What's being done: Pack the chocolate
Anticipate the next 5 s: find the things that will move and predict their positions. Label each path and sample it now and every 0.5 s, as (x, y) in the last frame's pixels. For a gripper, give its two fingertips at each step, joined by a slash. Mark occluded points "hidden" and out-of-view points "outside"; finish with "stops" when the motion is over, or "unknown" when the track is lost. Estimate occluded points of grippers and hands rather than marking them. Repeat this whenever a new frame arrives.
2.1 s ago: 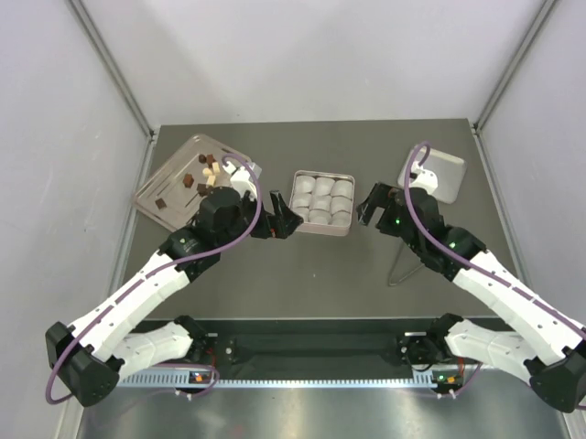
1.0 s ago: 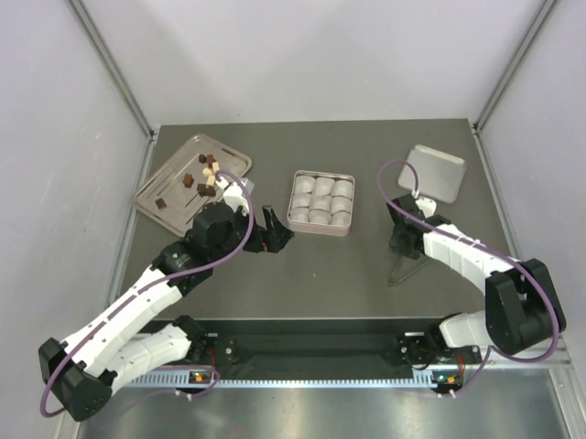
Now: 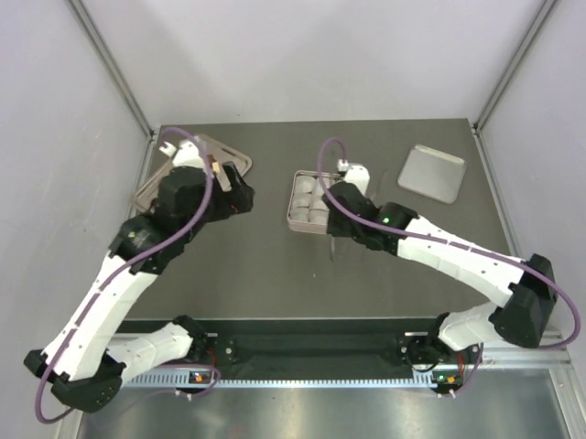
metal tongs: (353, 214) (280, 227) (251, 236) (248, 242) (246, 247) stops
robot's left gripper: (219, 198)/(251, 190) (126, 191)/(156, 173) (136, 198)/(170, 182) (144, 202)/(180, 187) (162, 198)/(199, 186) (221, 230)/(254, 224) (229, 258)/(260, 250) (231, 262)/(260, 253) (229, 263)/(257, 255) (234, 266)/(260, 260) (234, 262)/(260, 257)
robot's right gripper: (330, 222)/(331, 222) (257, 247)/(258, 247) (240, 258)/(241, 258) (241, 259)/(246, 258) (262, 231)/(292, 226) (359, 219)/(392, 216) (367, 219)/(401, 215) (392, 210)/(421, 220) stops

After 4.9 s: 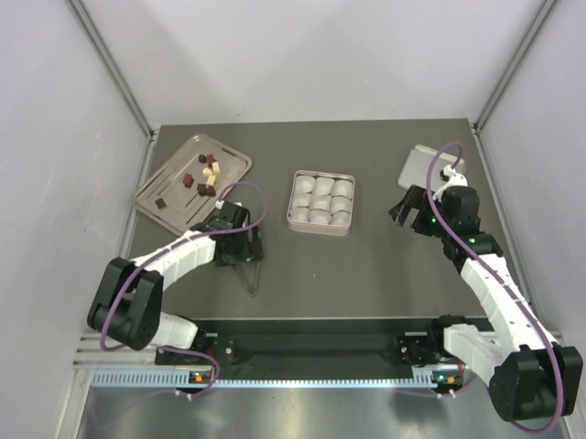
metal tongs: (244, 250) (245, 250) (246, 250) (242, 216) (231, 207) (202, 186) (186, 186) (173, 192) (168, 197) stops
robot's left gripper: (234, 263)/(260, 258) (234, 260)/(262, 254) (235, 259)/(261, 255) (237, 240)/(255, 237) (231, 230)/(249, 229) (203, 204)/(221, 201) (161, 215)/(175, 208) (161, 220)/(176, 213) (164, 220)/(179, 213) (166, 223)/(178, 217) (170, 216)/(179, 210)
robot's right gripper: (391, 211)/(420, 220) (391, 211)/(419, 219) (390, 211)/(419, 219) (391, 210)/(419, 218) (384, 209)/(412, 216) (362, 216)/(392, 217) (361, 220)/(392, 218) (358, 221)/(390, 216) stops

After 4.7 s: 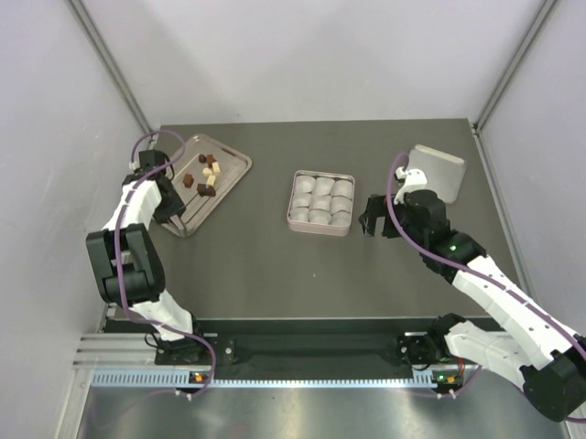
metal tongs: (168, 201) (166, 194) (228, 191) (287, 191) (316, 197) (325, 201) (322, 197) (273, 180) (216, 181) (215, 192) (213, 201)
dark square chocolate: hidden hidden hidden (301, 166) (331, 180) (342, 188) (343, 192) stops
robot's left gripper: (168, 222)/(178, 216) (173, 215)/(181, 211) (184, 199)/(192, 195) (286, 193)/(294, 193) (314, 203)/(322, 205) (321, 204)/(330, 206) (320, 199)/(332, 202) (273, 168)/(288, 169) (211, 204)/(225, 201) (208, 213)/(222, 209) (212, 216)/(225, 211)
robot's right gripper: (361, 218)/(393, 213) (361, 218)/(393, 213) (362, 219)/(394, 215) (377, 211)/(411, 212) (386, 207)/(421, 211) (386, 208)/(421, 212) (386, 208)/(421, 212) (385, 208)/(420, 211) (381, 209)/(415, 211) stops

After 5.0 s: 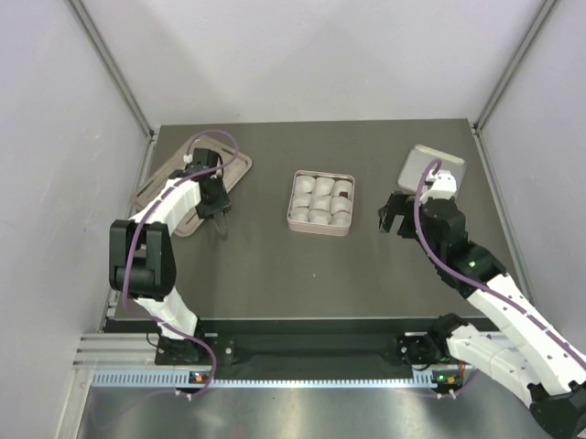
metal tongs: (213, 201) (212, 201) (210, 201) (214, 197) (221, 190) (229, 183) (271, 189) (308, 196) (312, 198) (311, 196) (291, 179)
robot's left gripper: (212, 216)/(225, 212) (210, 212)/(223, 208) (210, 215)/(222, 210) (210, 213)/(220, 209) (206, 214)/(215, 211) (218, 199)/(227, 196) (290, 193)/(299, 194) (306, 200)/(314, 201) (307, 201)/(317, 202) (305, 201)/(316, 203) (294, 191)/(307, 193)

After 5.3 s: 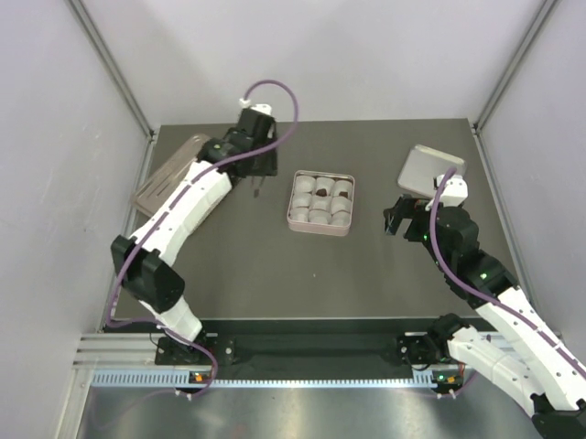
metal tongs: (263, 159) (205, 170) (196, 178) (200, 187) (198, 185) (195, 180) (208, 176) (250, 177) (292, 177) (296, 180) (297, 181)
robot's left gripper: (254, 167)/(270, 168) (196, 202)/(212, 198) (194, 201)/(208, 197) (198, 204)/(211, 200) (194, 198)/(206, 194) (196, 199)/(207, 195) (193, 196)/(202, 192) (217, 177)/(226, 173) (289, 181)/(298, 181) (292, 187)/(300, 188) (291, 188)/(301, 189)

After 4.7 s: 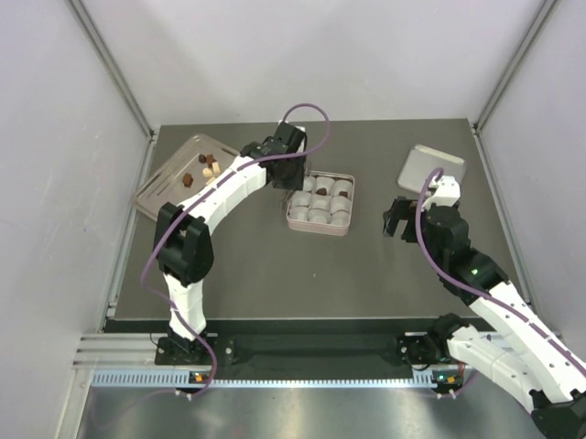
metal tongs: (296, 180) (298, 182) (295, 174) (233, 158) (188, 166) (180, 173) (186, 185) (187, 187) (182, 192) stops
robot's left gripper: (290, 187)/(300, 188) (293, 190)/(304, 191) (288, 186)/(301, 187) (230, 166)/(245, 164) (174, 193)/(187, 189) (177, 192)/(192, 188) (181, 199)/(195, 196) (183, 200)/(194, 197) (178, 206)/(189, 200) (183, 204)/(192, 200) (182, 202)/(189, 198)

